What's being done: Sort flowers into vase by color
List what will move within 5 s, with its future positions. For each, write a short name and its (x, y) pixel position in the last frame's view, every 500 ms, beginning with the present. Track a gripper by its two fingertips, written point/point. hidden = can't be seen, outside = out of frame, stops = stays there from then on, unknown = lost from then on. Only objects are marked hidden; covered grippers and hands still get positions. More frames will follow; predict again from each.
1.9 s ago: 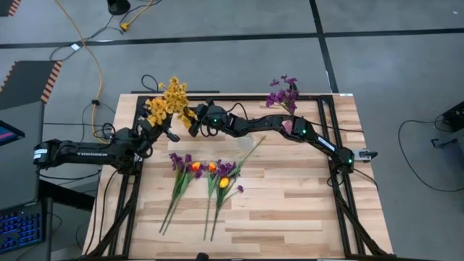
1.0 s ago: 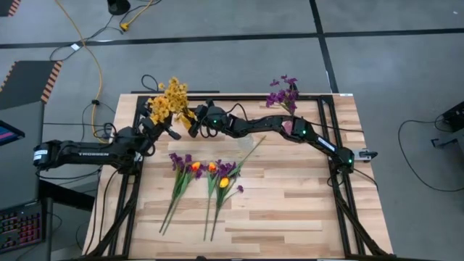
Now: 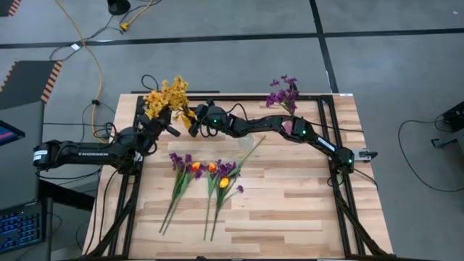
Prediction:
yellow flower bunch: (156, 106) (155, 104) (155, 103) (154, 102) (158, 103) (162, 104) (165, 106) stops
robot's left gripper: (174, 105)/(174, 105) (173, 105)/(173, 105) (166, 101)/(166, 101) (168, 102)/(168, 102) (171, 104)/(171, 104) (175, 107)/(175, 107) (178, 113)/(178, 113) (178, 115)/(179, 115) (175, 113)/(180, 116) (174, 112)/(181, 117) (168, 113)/(177, 118)

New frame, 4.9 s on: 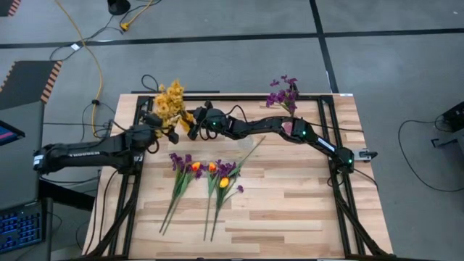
robot's left gripper: (170, 112)/(178, 118) (168, 116)/(176, 122) (168, 117)/(176, 123) (168, 117)/(176, 123) (168, 117)/(176, 123) (168, 117)/(176, 123) (168, 117)/(176, 124) (174, 126)/(180, 133) (179, 141)/(183, 149) (186, 158)/(186, 166) (189, 165)/(190, 174)
robot's right gripper: (183, 119)/(187, 112) (182, 120)/(188, 111) (182, 120)/(188, 111) (183, 120)/(188, 111) (186, 120)/(191, 111) (193, 122)/(198, 112) (201, 124)/(206, 114) (217, 130)/(220, 118) (234, 137)/(235, 124) (249, 149)/(250, 135) (272, 155)/(275, 142)

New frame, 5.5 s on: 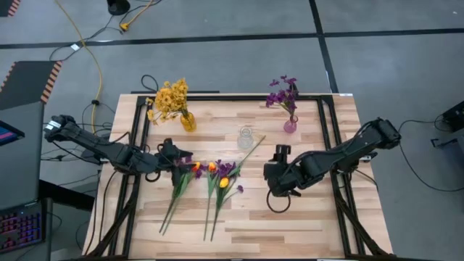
yellow tulip: (239, 166) (239, 166) (238, 166) (238, 167) (236, 168) (235, 169) (234, 168) (233, 167) (236, 164) (254, 142) (254, 125)
robot's right gripper: (268, 173)/(270, 160) (253, 180)/(252, 169) (243, 172)/(240, 161) (240, 171)/(237, 160) (240, 168)/(239, 164) (240, 170)/(239, 168) (240, 172)/(240, 171) (240, 169)/(239, 167) (243, 163)/(243, 161) (252, 146)/(253, 144) (253, 121)/(254, 119)

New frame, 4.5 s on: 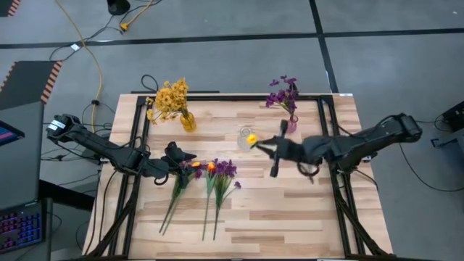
yellow tulip: (254, 142) (254, 125) (251, 116) (248, 117) (246, 118) (246, 121) (246, 125) (244, 130) stops
robot's left gripper: (197, 157)/(201, 166) (197, 156)/(201, 165) (197, 156)/(201, 165) (196, 153)/(200, 162) (190, 141)/(197, 148) (191, 143)/(198, 150) stops
robot's right gripper: (252, 146)/(253, 144) (253, 121)/(254, 119) (247, 116)/(248, 114) (243, 119)/(244, 117) (242, 120)/(243, 119) (242, 121)/(243, 119) (242, 123)/(244, 118) (241, 127)/(245, 119) (242, 128)/(247, 117) (245, 134)/(250, 123) (253, 139)/(257, 127)

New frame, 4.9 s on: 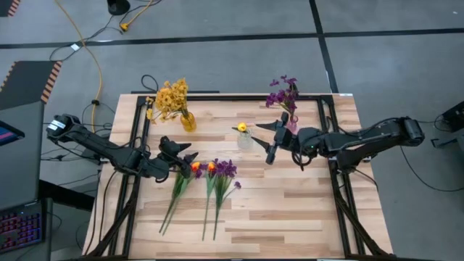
purple flower bunch: (179, 181) (179, 181) (179, 181) (179, 181) (179, 181) (179, 181) (179, 181) (181, 181) (189, 179) (200, 176) (211, 172)
orange tulip: (183, 190) (183, 190) (183, 190) (183, 190) (183, 190) (183, 190) (182, 189) (181, 190) (189, 190) (194, 189) (195, 189)
robot's left gripper: (192, 145)/(198, 153) (195, 150)/(200, 159) (194, 158)/(197, 168) (180, 178)/(184, 186) (175, 184)/(182, 191) (172, 183)/(180, 190) (174, 183)/(180, 189) (177, 187)/(178, 188) (180, 187)/(180, 187) (197, 182)/(197, 182) (204, 182)/(204, 182)
robot's right gripper: (251, 137)/(256, 125) (256, 157)/(259, 143) (257, 169)/(258, 155) (254, 172)/(255, 159) stops

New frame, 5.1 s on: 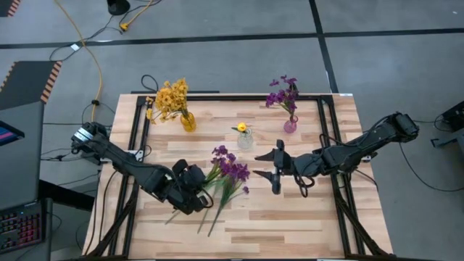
purple flower bunch: (213, 172) (223, 160) (236, 156) (249, 161) (260, 164) (266, 160) (267, 160) (267, 160) (264, 166) (273, 156) (294, 129)
robot's left gripper: (206, 182)/(206, 182) (213, 171)/(213, 171) (226, 169)/(226, 169) (236, 172)/(236, 172) (250, 173)/(250, 173) (253, 171)/(253, 171) (253, 171)/(253, 171) (253, 170)/(253, 170) (254, 169)/(256, 173) (240, 167)/(242, 177) (232, 176)/(233, 186)
robot's right gripper: (253, 171)/(255, 159) (254, 176)/(255, 164) (253, 177)/(253, 164) (252, 177)/(251, 163) (253, 181)/(251, 167) (253, 181)/(251, 166) (253, 180)/(251, 165) (252, 174)/(251, 164) (251, 170)/(251, 168) (259, 159)/(260, 157) (286, 126)/(287, 124)

